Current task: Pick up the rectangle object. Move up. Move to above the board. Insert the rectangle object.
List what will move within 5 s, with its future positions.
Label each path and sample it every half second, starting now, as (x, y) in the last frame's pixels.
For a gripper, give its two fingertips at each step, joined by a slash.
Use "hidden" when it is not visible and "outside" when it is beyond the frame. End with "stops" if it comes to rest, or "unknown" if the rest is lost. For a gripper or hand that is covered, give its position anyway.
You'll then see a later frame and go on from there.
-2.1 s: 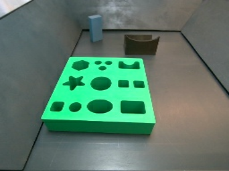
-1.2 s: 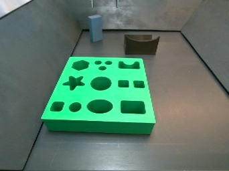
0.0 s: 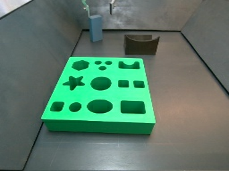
blue rectangular block: (96, 28) (96, 28) (96, 28) (95, 28) (95, 27) (95, 25) (96, 19) (96, 9) (97, 1) hidden hidden
gripper: (111, 14)/(91, 17) (108, 16)/(89, 19) (105, 21)/(87, 25) (101, 25)/(91, 28) (99, 24)/(92, 26) (100, 24)/(93, 26) (100, 16)/(93, 18) (100, 4)/(93, 6) outside outside outside

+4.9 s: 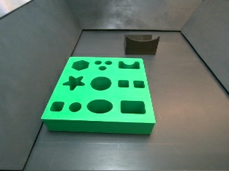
blue rectangular block: hidden hidden hidden hidden hidden hidden (111, 1) (113, 15) (117, 30) (124, 50) (126, 65)
gripper: outside outside outside outside outside outside outside (128, 6)/(104, 5) (130, 26)/(105, 25) (138, 48)/(115, 48) (139, 64)/(117, 65)

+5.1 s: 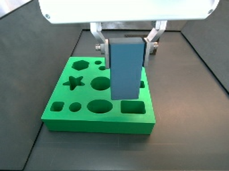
blue rectangular block: (126, 67) (130, 72) (137, 81) (140, 85) (137, 84) (134, 84) (135, 85) (134, 86) (134, 86) (135, 86) (137, 86)
gripper: (139, 64)/(117, 65) (140, 70)/(119, 71) (148, 79)/(128, 80) (151, 85)/(132, 86) (146, 83)/(127, 83) (145, 82)/(126, 83) (145, 83)/(126, 83) (144, 84)/(125, 85) (145, 85)/(126, 85) (145, 85)/(126, 85) (148, 84)/(128, 84)

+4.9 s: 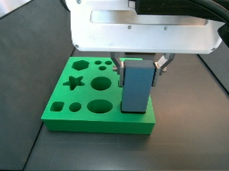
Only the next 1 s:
blue rectangular block: (137, 85) (135, 94) (128, 103)
green board with shaped holes: (101, 94) (100, 95) (93, 99)
gripper: (148, 84)/(129, 83) (145, 92)/(127, 92) (137, 105)/(119, 105)

